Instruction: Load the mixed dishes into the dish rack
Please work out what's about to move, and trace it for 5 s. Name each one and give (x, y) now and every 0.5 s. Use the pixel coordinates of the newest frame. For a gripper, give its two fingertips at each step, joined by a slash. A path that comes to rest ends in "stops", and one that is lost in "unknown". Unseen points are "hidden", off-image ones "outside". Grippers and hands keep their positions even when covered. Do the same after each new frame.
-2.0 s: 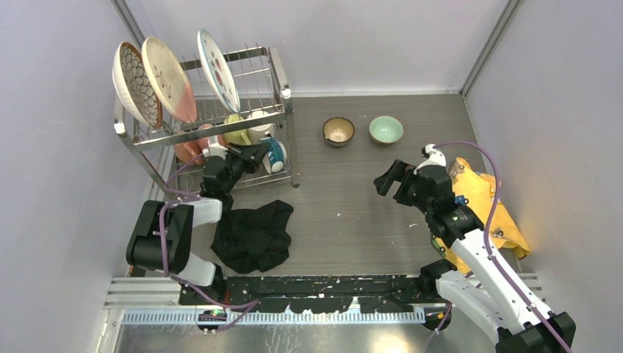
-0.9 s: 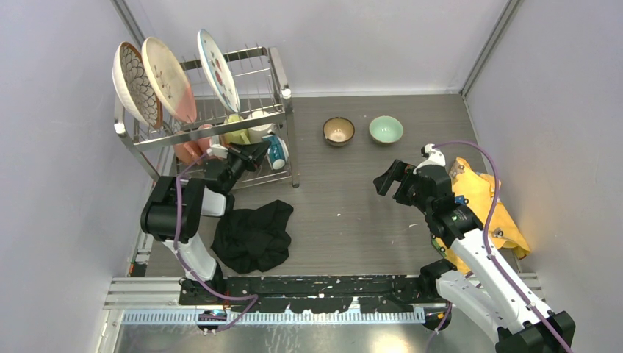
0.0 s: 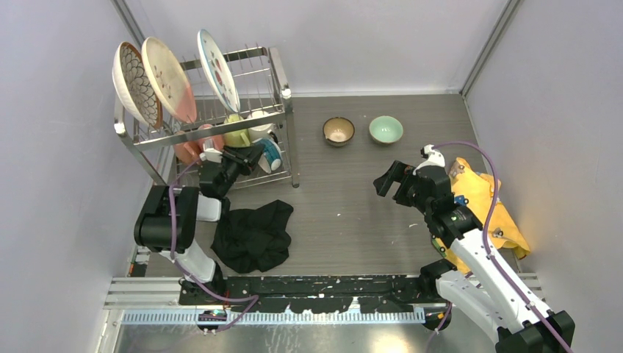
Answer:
left gripper: (264, 145)/(262, 150) (263, 148)/(261, 153) (260, 158)/(256, 166) (259, 168)/(260, 179) (265, 170)/(275, 181) (268, 164)/(282, 178) (269, 158)/(283, 173) (269, 155)/(282, 170) (268, 156)/(278, 169) (266, 157)/(274, 167) (266, 153)/(270, 162)

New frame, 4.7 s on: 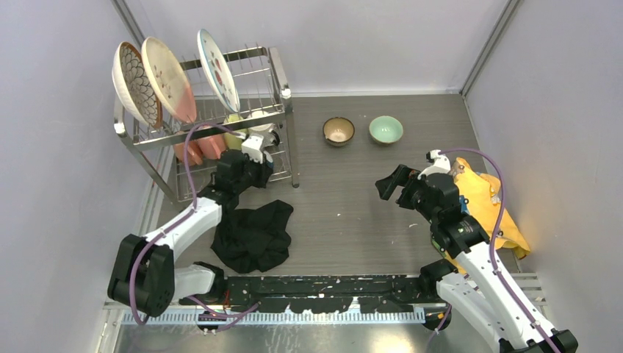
left gripper: (266, 157)/(272, 167) (266, 150)/(269, 158) (266, 142)/(266, 150) (269, 138)/(266, 145) (267, 142)/(265, 148) (265, 146)/(262, 152) (259, 149)/(257, 155) (251, 150)/(251, 157) (249, 152)/(249, 158) (253, 153)/(256, 159) (257, 151)/(262, 157)

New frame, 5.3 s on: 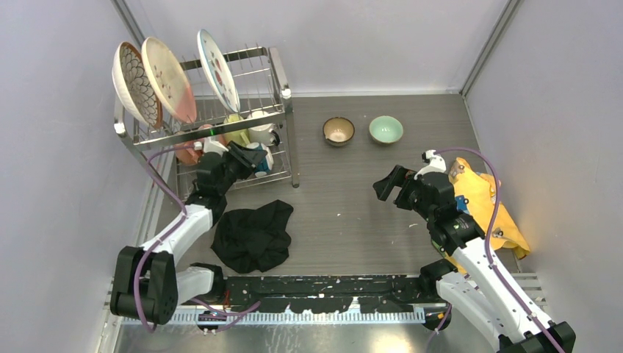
left gripper: (260, 147)/(266, 154) (264, 146)/(274, 149) (245, 148)/(258, 156) (239, 151)/(253, 165) (237, 144)/(254, 167) (240, 140)/(259, 164) (244, 140)/(267, 162) (247, 141)/(274, 161) (244, 150)/(273, 168) (244, 168)/(272, 189) (239, 182)/(262, 204)
right gripper: (373, 185)/(382, 201) (373, 185)/(382, 201) (373, 185)/(382, 201) (373, 185)/(382, 201) (373, 185)/(382, 201) (373, 185)/(382, 201) (373, 185)/(382, 201) (372, 184)/(381, 200) (374, 172)/(382, 183) (389, 145)/(398, 152) (401, 130)/(408, 138)

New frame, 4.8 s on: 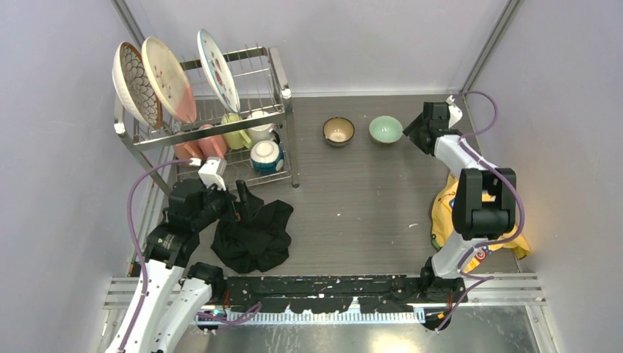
mint green bowl: (386, 130) (381, 128) (380, 128) (379, 129) (358, 156) (338, 182) (319, 208) (319, 209) (318, 211) (318, 211) hidden
left gripper: (240, 180)/(264, 203) (237, 185)/(260, 205) (234, 189)/(258, 205) (232, 191)/(257, 206) (231, 191)/(256, 205) (230, 191)/(256, 205) (230, 191)/(255, 205) (235, 188)/(260, 205) (251, 189)/(273, 208) (301, 204)/(309, 214) (327, 212)/(335, 227)
right gripper: (403, 132)/(410, 139) (398, 127)/(406, 136) (398, 120)/(408, 131) (394, 121)/(403, 130) (374, 150)/(380, 157) (353, 178)/(357, 185) (333, 205)/(335, 211) (328, 204)/(332, 210) (330, 197)/(337, 205) (357, 183)/(364, 200) (375, 180)/(380, 203)

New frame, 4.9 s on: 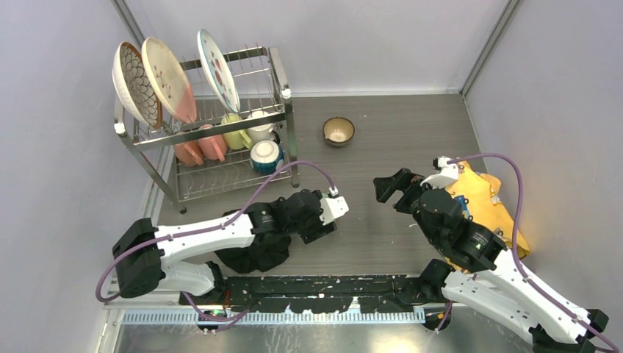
mint green bowl: hidden (318, 211) (312, 205) (305, 198) (284, 187) (260, 178) (247, 171) (245, 165) stops
left gripper: (326, 212)/(335, 227) (329, 213)/(336, 227) (320, 207)/(326, 218) (310, 200)/(316, 208) (287, 185)/(290, 192) (261, 171)/(260, 177) (247, 161)/(243, 167) (244, 155)/(241, 161) stops
right gripper: (374, 179)/(380, 202) (378, 183)/(383, 205) (379, 185)/(384, 207) (380, 187)/(384, 208) stops

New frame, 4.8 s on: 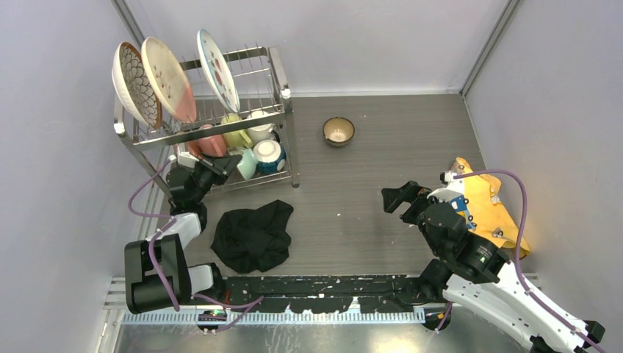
left gripper: (243, 154)/(239, 160) (243, 156)/(239, 161) (243, 158)/(239, 163) (238, 163)/(235, 168) (232, 169)/(230, 174) (229, 169)/(228, 176) (225, 167)/(228, 176) (229, 157)/(242, 172) (230, 148)/(252, 165) (225, 145)/(247, 159) (215, 146)/(234, 164)

